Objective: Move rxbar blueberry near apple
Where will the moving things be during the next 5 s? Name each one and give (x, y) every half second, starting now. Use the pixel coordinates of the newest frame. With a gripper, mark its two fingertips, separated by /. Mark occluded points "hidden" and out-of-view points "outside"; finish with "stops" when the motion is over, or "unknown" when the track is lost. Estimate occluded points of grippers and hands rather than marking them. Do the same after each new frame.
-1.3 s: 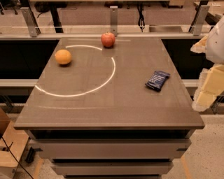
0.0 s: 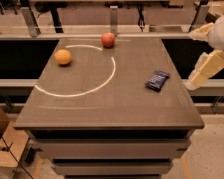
blue rxbar snack bar: (158, 81) (158, 81) (158, 81) (158, 81) (158, 81) (156, 78) (155, 79) (150, 81) (147, 81) (147, 81) (143, 78)
robot gripper: (188, 87)/(189, 35) (174, 88)/(178, 43) (160, 89)/(167, 51) (152, 93)/(161, 60) (145, 96)/(155, 69) (147, 93)/(159, 69) (149, 91)/(159, 71) (151, 87)/(156, 74) (151, 84)/(155, 75) (152, 84)/(155, 75) (149, 79)/(152, 73)

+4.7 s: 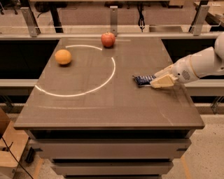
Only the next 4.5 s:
blue rxbar snack bar: (147, 81) (142, 76) (138, 67) (137, 65) (135, 67) (125, 63) (117, 56) (114, 52) (112, 48) (113, 47)
robot gripper: (152, 84)/(155, 75) (148, 75)/(150, 70) (143, 64)/(145, 59) (142, 61)/(144, 57) (140, 62)/(142, 58) (130, 60)/(132, 57) (122, 54)/(123, 51) (119, 50)/(120, 47) (117, 45)/(118, 42) (118, 44)/(119, 41)

